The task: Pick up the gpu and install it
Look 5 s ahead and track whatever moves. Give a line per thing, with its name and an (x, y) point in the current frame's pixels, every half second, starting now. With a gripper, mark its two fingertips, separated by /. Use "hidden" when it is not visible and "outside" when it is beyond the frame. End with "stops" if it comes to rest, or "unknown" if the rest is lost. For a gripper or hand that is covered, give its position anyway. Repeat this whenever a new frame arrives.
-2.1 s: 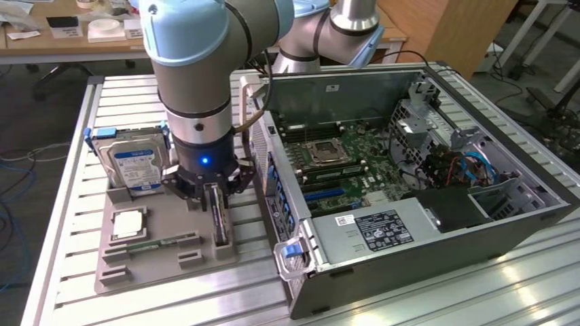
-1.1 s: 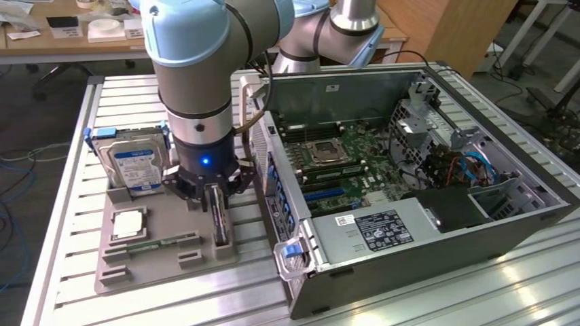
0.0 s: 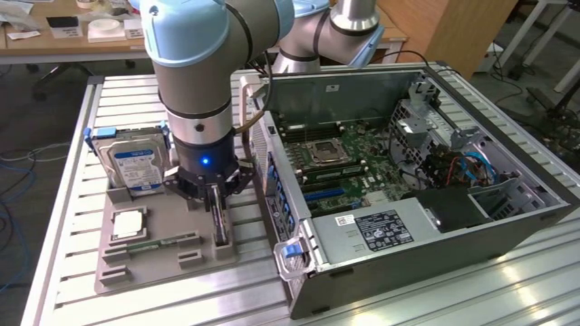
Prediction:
graphics card: (217, 207) (216, 207) (216, 207) (216, 207) (216, 207) (216, 206) (217, 204) (216, 201) (216, 198) stops
gripper: (224, 206)/(206, 208) (220, 206)/(210, 208) (220, 206)/(210, 208) (220, 206)/(210, 208) (220, 206)/(210, 208) (220, 205)/(210, 207) (220, 203)/(209, 204) (220, 199)/(209, 201) (219, 196)/(209, 198) stops

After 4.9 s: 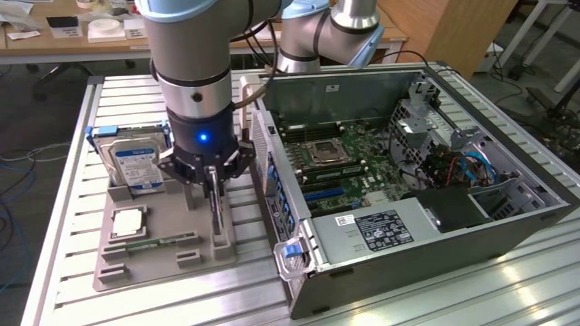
graphics card: (215, 195) (214, 191) (213, 188) (213, 184) (212, 179) (212, 174) (211, 168) (210, 162) (209, 155) (208, 148) (208, 143)
gripper: (219, 193)/(208, 194) (219, 190)/(208, 191) (218, 186)/(207, 187) (218, 182)/(206, 183) (218, 178)/(206, 179) (217, 172)/(205, 174) (216, 166)/(204, 168) (216, 159)/(203, 161) (215, 152)/(202, 153) (214, 145)/(201, 147) (214, 140)/(200, 141)

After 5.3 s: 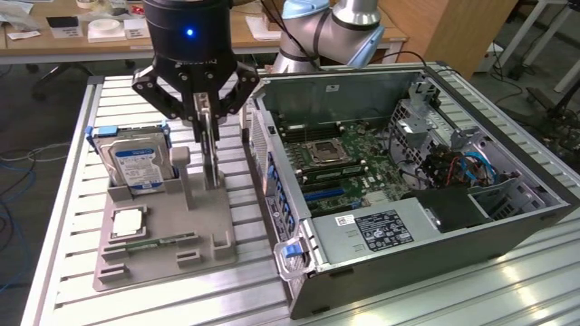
graphics card: (208, 140) (208, 137) (207, 134) (207, 131) (207, 129) (211, 127) (215, 125) (220, 123) (229, 120) (239, 118) (250, 117)
gripper: (214, 138)/(200, 139) (214, 135)/(200, 136) (213, 132)/(199, 133) (213, 129)/(199, 130) (213, 127)/(199, 128) (213, 127)/(200, 128) (219, 126)/(205, 127) (225, 123)/(211, 124) (233, 121)/(220, 122) (242, 119)/(229, 120) (253, 117)/(239, 118)

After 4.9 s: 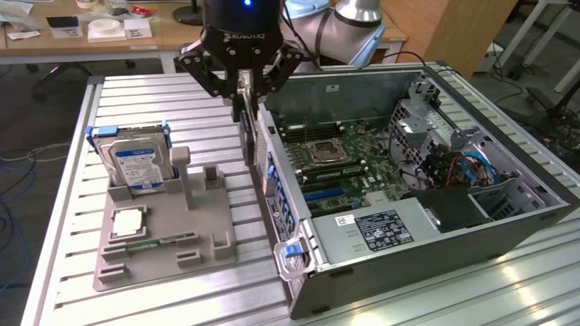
graphics card: (247, 117) (259, 116) (270, 114) (281, 112) (293, 110) (304, 109) (315, 108) (326, 107) (338, 104) (350, 102) (363, 100)
gripper: (250, 118)/(237, 119) (261, 116)/(248, 117) (272, 114)/(259, 115) (281, 112)/(269, 113) (291, 111)/(279, 112) (301, 109)/(289, 110) (312, 107)/(300, 108) (325, 105)/(313, 106) (339, 103)/(327, 104) (352, 101)/(341, 102) (365, 100)/(355, 100)

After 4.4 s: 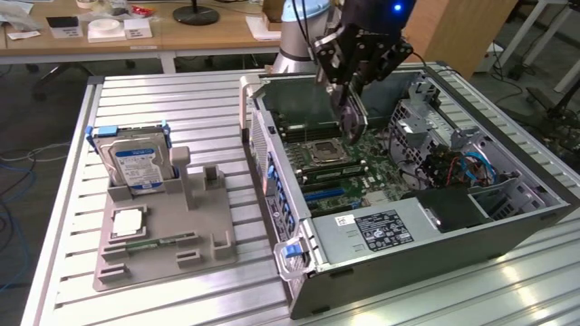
graphics card: (348, 102) (360, 100) (372, 98) (382, 96) (391, 95) (400, 93) (407, 91) (414, 90) (421, 89) (428, 88) (435, 87)
gripper: (349, 101)/(339, 102) (363, 100)/(352, 101) (376, 99)/(365, 99) (385, 98)/(375, 99) (396, 97)/(386, 98) (404, 96)/(395, 97) (413, 95)/(403, 96) (419, 95)/(410, 95) (427, 94)/(417, 95) (435, 93)/(426, 94) (441, 93)/(432, 93)

